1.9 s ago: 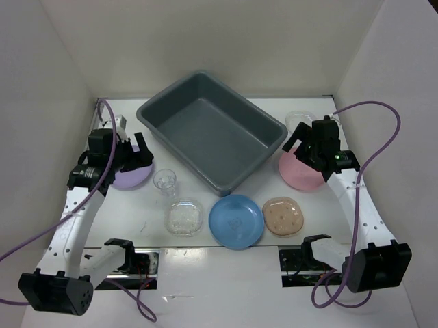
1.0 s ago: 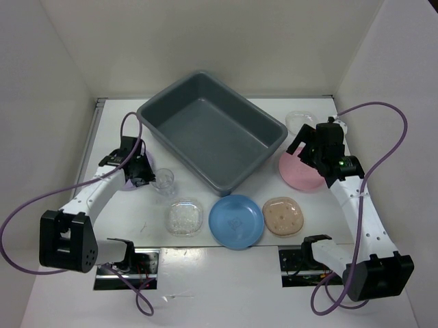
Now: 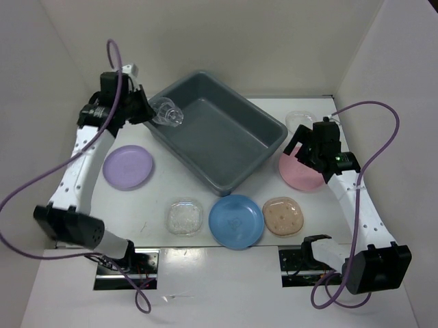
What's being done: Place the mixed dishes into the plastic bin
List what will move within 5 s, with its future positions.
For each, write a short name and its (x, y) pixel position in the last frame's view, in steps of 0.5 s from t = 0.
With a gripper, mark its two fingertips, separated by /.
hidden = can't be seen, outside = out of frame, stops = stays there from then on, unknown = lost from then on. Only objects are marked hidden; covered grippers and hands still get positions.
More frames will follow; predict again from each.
clear plastic cup: (166, 112) (173, 110) (176, 120) stops
purple round plate: (128, 167) (128, 167) (128, 167) (128, 167) (128, 167) (128, 166) (126, 165) (108, 148) (153, 95) (219, 106) (228, 129)
robot's left gripper: (156, 113)/(156, 113) (165, 112)/(165, 112) (166, 117)/(166, 117) (161, 110)/(180, 104) (88, 111)/(105, 95) (94, 179)/(110, 165) (110, 190)/(116, 183) (114, 180)/(114, 180) (84, 153)/(84, 153) (159, 99)/(159, 99) (213, 125)/(213, 125)

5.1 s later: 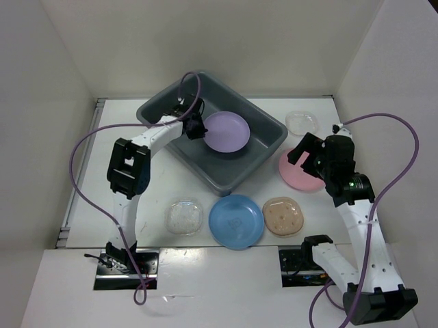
pink round plate: (302, 169) (302, 169) (302, 169) (302, 169) (305, 164) (322, 142) (295, 114) (252, 122) (224, 132) (223, 137) (223, 138)
robot's left gripper: (203, 136)/(203, 136) (199, 138)/(212, 133) (197, 103)/(211, 99) (195, 129)/(209, 126) (195, 131)/(210, 129) (195, 134)/(209, 132) (189, 137)/(205, 135) (172, 131)/(189, 127) (167, 134)/(183, 130) stops
robot's right gripper: (290, 154)/(311, 165) (296, 155)/(314, 169) (323, 170)/(330, 182) (314, 184)/(318, 193) (314, 188)/(314, 189) (324, 176)/(324, 176) (303, 131)/(303, 131) (253, 138)/(253, 138) (247, 139)/(247, 139) (243, 127)/(260, 133) (249, 180)/(266, 185)

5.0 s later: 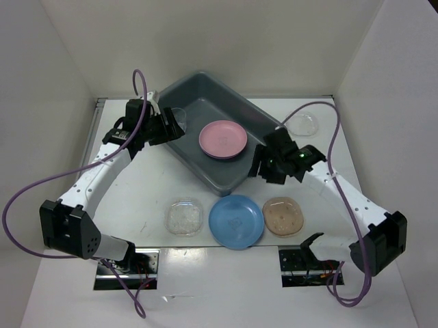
blue round plate: (236, 221) (236, 221) (236, 221) (237, 222) (239, 223) (233, 223) (232, 226) (213, 196) (218, 147) (219, 137) (222, 136)
robot's left gripper: (168, 137)/(183, 132) (169, 141)/(184, 136) (170, 143)/(185, 138) (169, 145)/(184, 141) (168, 148)/(184, 144) (167, 149)/(183, 145) (167, 148)/(182, 144) (159, 137)/(176, 133) (153, 134)/(171, 130) (153, 138)/(171, 134) (153, 139)/(171, 135)
robot's right gripper: (249, 175)/(266, 180) (251, 207)/(265, 212) (246, 228)/(259, 234) (248, 241)/(259, 247) (254, 244)/(258, 246) (254, 237)/(254, 237) (261, 241)/(261, 241) (237, 195)/(237, 195) (245, 131)/(245, 131) (239, 141)/(242, 142) (251, 113)/(266, 119)

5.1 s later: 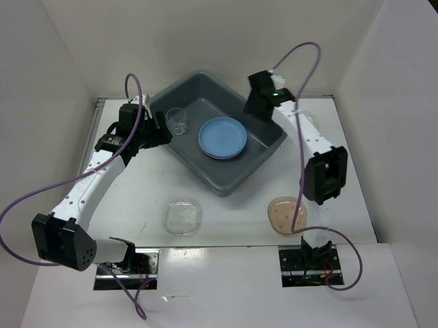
clear square dish: (302, 124) (302, 124) (302, 124) (300, 124) (281, 88) (251, 80) (222, 134) stops
robot's left gripper: (153, 139)/(171, 135) (155, 142)/(173, 138) (157, 147)/(175, 143) (158, 149)/(175, 146) (158, 149)/(175, 146) (158, 150)/(175, 147) (158, 152)/(175, 149) (155, 181)/(171, 174) (161, 204)/(171, 198) (162, 210)/(171, 204) (169, 214)/(170, 213)
robot's right gripper: (251, 113)/(266, 119) (322, 133)/(331, 143) (311, 134)/(317, 144) (309, 137)/(309, 137) (316, 96)/(316, 96) (247, 103)/(247, 103) (233, 128)/(243, 133) (247, 102)/(263, 108) (268, 112)/(284, 119) (270, 117)/(287, 124) (271, 117)/(288, 124)

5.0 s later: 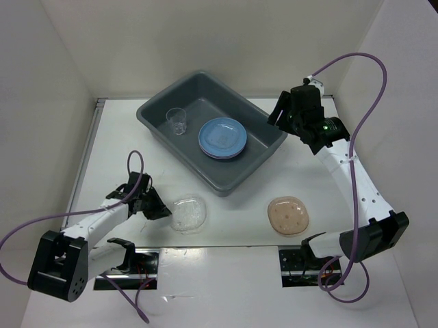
clear textured square dish: (188, 214) (194, 211) (216, 224) (235, 193) (224, 133) (219, 133) stops
robot's left gripper: (169, 213)/(170, 212) (172, 211)/(172, 211) (188, 235)/(188, 235) (220, 170)/(220, 170) (207, 132)/(207, 132) (192, 129)/(208, 124) (195, 123)/(213, 119) (179, 164)/(197, 160) (176, 173)/(195, 170) (181, 169)/(200, 166) (183, 170)/(202, 167)
robot's right gripper: (271, 117)/(288, 124) (271, 112)/(288, 119) (274, 102)/(291, 109) (288, 95)/(307, 104) (301, 100)/(320, 112) (287, 137)/(306, 148) (289, 162)/(308, 172) (284, 175)/(303, 181) (285, 180)/(303, 186) (284, 185)/(302, 191) (283, 183)/(298, 192)

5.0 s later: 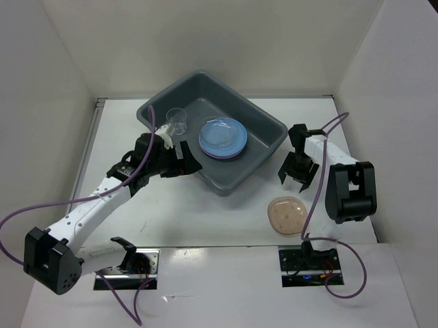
brown translucent square dish: (288, 216) (288, 216) (288, 216) (289, 218) (292, 218) (287, 174) (268, 126) (231, 117) (213, 129) stops
robot's left gripper: (183, 169)/(201, 166) (185, 170)/(203, 168) (185, 169)/(203, 167) (185, 169)/(203, 167) (184, 170)/(203, 168) (183, 169)/(202, 167) (178, 164)/(198, 162) (174, 168)/(194, 165) (172, 171)/(192, 167) (171, 170)/(191, 166) (158, 160)/(179, 155)
robot's right gripper: (284, 184)/(300, 192) (279, 193)/(289, 205) (279, 191)/(284, 199) (284, 198)/(285, 201) (285, 203)/(285, 203) (294, 161)/(294, 161) (252, 105)/(252, 105) (215, 105)/(215, 105) (204, 121)/(208, 122) (204, 115)/(227, 116) (291, 116)/(312, 128)

